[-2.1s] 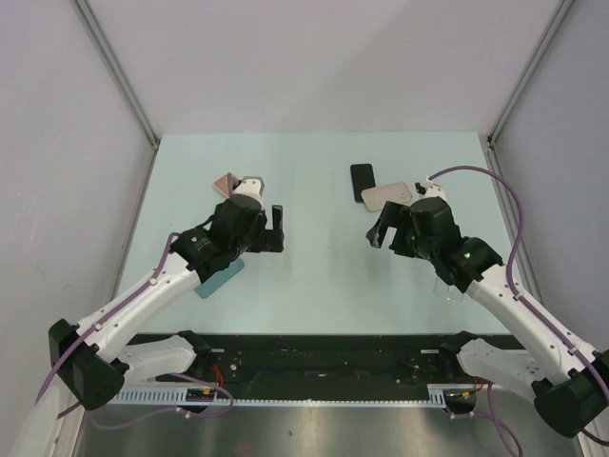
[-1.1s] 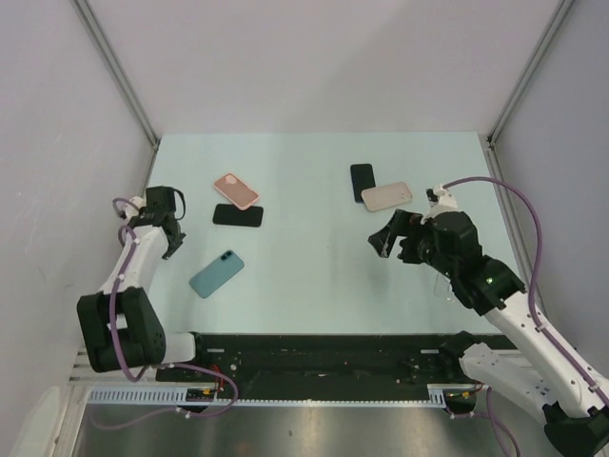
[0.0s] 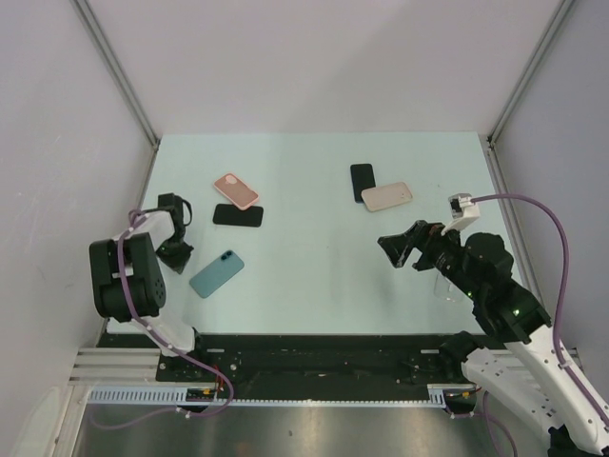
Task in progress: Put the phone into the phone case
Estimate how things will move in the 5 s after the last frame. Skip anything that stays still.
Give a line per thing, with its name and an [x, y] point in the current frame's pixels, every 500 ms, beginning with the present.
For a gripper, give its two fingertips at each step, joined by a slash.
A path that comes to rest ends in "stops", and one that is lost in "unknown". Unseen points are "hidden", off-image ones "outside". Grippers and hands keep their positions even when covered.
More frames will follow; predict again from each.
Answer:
teal phone with black screen: [216, 274] [240, 288] [254, 292] [256, 292] [256, 292] [256, 292] [260, 295] [277, 297] [290, 297] [303, 293] [329, 288]
robot's left gripper: [179, 272]/[179, 272] [216, 279]/[216, 279] [222, 285]/[248, 273] [232, 290]/[261, 278] [239, 293]/[269, 281] [240, 293]/[266, 282] [247, 294]/[270, 284] [270, 294]/[289, 283] [279, 294]/[297, 284] [284, 291]/[301, 282] [283, 279]/[306, 271]
robot's right gripper: [380, 239]/[407, 236] [383, 241]/[410, 238] [383, 242]/[410, 239] [379, 245]/[407, 243] [383, 247]/[411, 246] [383, 250]/[412, 249] [367, 261]/[392, 261] [320, 291]/[337, 290] [301, 299]/[314, 299] [301, 301]/[306, 301] [319, 293]/[319, 293]

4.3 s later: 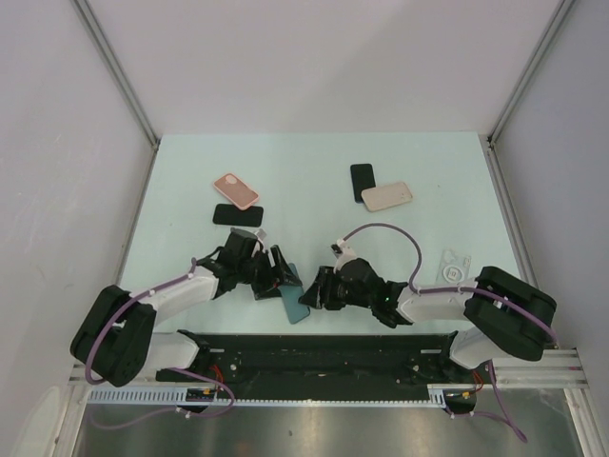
teal phone with black screen: [294, 294] [320, 289] [347, 285] [373, 280] hidden hidden hidden hidden hidden hidden hidden
robot's left gripper: [283, 292]/[300, 283] [284, 290]/[305, 279] [270, 247]/[298, 244] [234, 243]/[266, 240] [220, 244]/[252, 235] [222, 251]/[252, 240] [226, 256]/[255, 243] [215, 247]/[243, 233] [203, 200]/[222, 185] [214, 198]/[228, 187] [222, 194]/[226, 191]
robot's right gripper: [300, 300]/[309, 300] [307, 300]/[307, 300] [352, 285]/[352, 285] [377, 286]/[377, 286] [359, 289]/[361, 288] [349, 291]/[354, 290] [347, 291]/[352, 290] [339, 287]/[344, 286] [334, 287]/[340, 285] stops

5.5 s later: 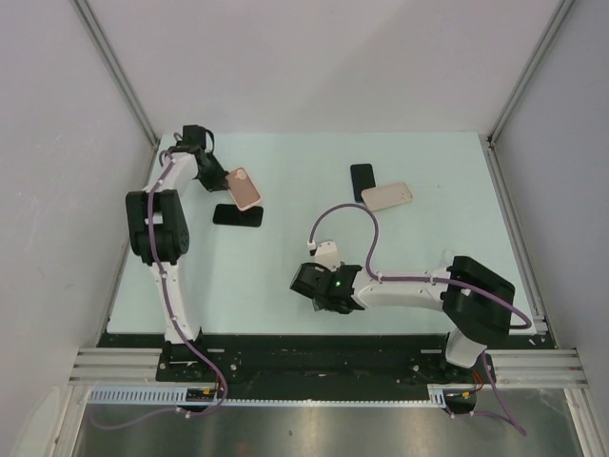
teal phone with black screen: hidden [333, 283] [333, 283] [333, 283] [359, 282] [367, 282] [331, 280] [321, 283] [312, 286] [307, 288] [306, 288]
pink phone case: [244, 189] [248, 233] [251, 268] [258, 271] [284, 285] [305, 289] stops
robot's left gripper: [228, 188]/[228, 188] [233, 229]/[233, 229] [236, 265]/[236, 265] [243, 264]/[243, 264] [272, 276]/[272, 276] [283, 275]/[305, 270] [280, 276]/[280, 276] [276, 278]/[276, 278] [276, 280]/[276, 280] [274, 282]/[274, 282] [272, 276]/[275, 275]
robot's right gripper: [323, 298]/[339, 294] [322, 287]/[348, 280] [323, 282]/[349, 274] [320, 281]/[344, 273] [345, 279]/[368, 274] [355, 277]/[379, 274] [321, 272]/[343, 275] [303, 272]/[324, 277] [297, 276]/[318, 282] [299, 275]/[321, 281] [298, 274]/[323, 281]

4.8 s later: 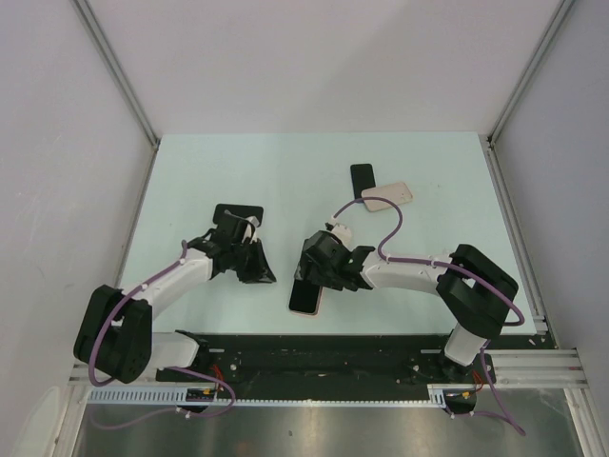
teal phone with black screen: [306, 288] [306, 288] [306, 288] [313, 290] [314, 290] [314, 290] [318, 292] stops
pink phone case: [306, 289] [306, 289] [306, 289] [313, 291] [314, 291] [314, 291] [318, 292] stops
robot's left gripper: [272, 279]/[274, 279] [278, 268]/[281, 267] [293, 272]/[294, 271] [303, 277]/[304, 276] [299, 276]/[301, 276] [295, 292]/[297, 291] [307, 297]/[307, 297] [307, 297]/[307, 297] [303, 294]/[308, 293] [308, 292]/[310, 292] [310, 293]/[311, 293]
robot's right gripper: [297, 275]/[322, 282] [303, 270]/[329, 275] [312, 279]/[334, 283] [322, 280]/[330, 281] [321, 277]/[336, 280] [328, 298]/[343, 301] [325, 303]/[335, 305] [327, 303]/[335, 304] [330, 290]/[344, 293] [324, 292]/[343, 295] [316, 291]/[335, 295]

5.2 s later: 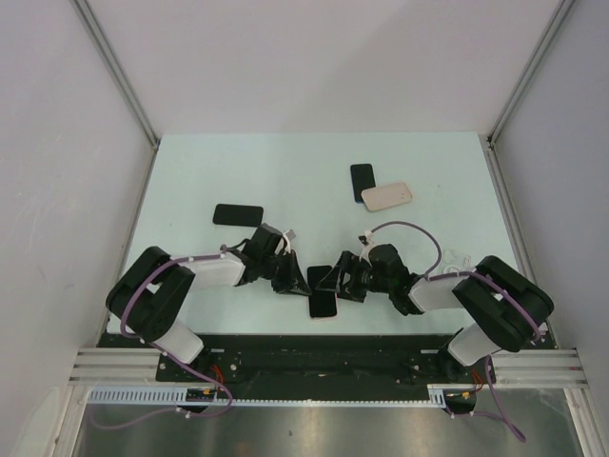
teal phone with black screen: [322, 292] [322, 288] [320, 278] [320, 270] [317, 273] [320, 263] [322, 254] [324, 249] [324, 251] [324, 254] [329, 260]
pink phone case: [322, 292] [322, 288] [320, 278] [320, 270] [317, 273] [320, 263] [322, 254] [324, 249] [324, 251] [324, 254] [329, 260]
robot's left gripper: [311, 293]/[311, 293] [311, 294]/[311, 293] [291, 258]/[302, 255] [294, 243]/[297, 245] [298, 246]/[299, 246] [298, 249]/[299, 248] [308, 266]/[311, 265] [314, 268]/[314, 268] [312, 270]/[314, 269] [309, 273]/[313, 271] [293, 266]/[311, 262]
robot's right gripper: [316, 286]/[331, 293] [324, 292]/[328, 294] [326, 273]/[326, 273] [326, 268]/[326, 268] [320, 274]/[320, 274] [320, 274]/[320, 274] [327, 255]/[327, 255] [329, 249]/[329, 250] [330, 251]/[330, 252] [329, 255]/[329, 255] [333, 261]/[334, 262]

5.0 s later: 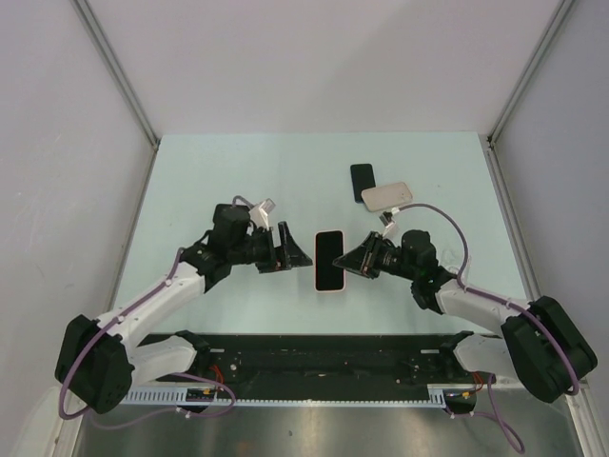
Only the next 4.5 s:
teal phone with black screen: [329, 261] [331, 278] [333, 282] stops
pink phone case: [329, 261] [331, 278] [333, 282] stops
clear phone case with ring: [452, 276] [452, 276] [452, 276] [452, 276] [452, 276] [452, 276] [448, 275] [446, 275] [446, 275] [436, 272]
robot's left gripper: [292, 265]/[311, 261] [259, 249]/[286, 248] [246, 247]/[276, 249] [245, 244]/[275, 246] [246, 244]/[276, 247] [248, 244]/[277, 247] [255, 246]/[281, 249] [260, 249]/[285, 253] [260, 249]/[285, 253] [267, 254]/[290, 257]
robot's right gripper: [334, 262]/[335, 263] [337, 282]/[338, 283] [347, 275]/[356, 281] [401, 240]/[429, 254] [432, 270]/[463, 281] [437, 265]/[466, 276] [428, 261]/[445, 268] [433, 258]/[464, 268] [434, 261]/[464, 270] [428, 259]/[453, 267]

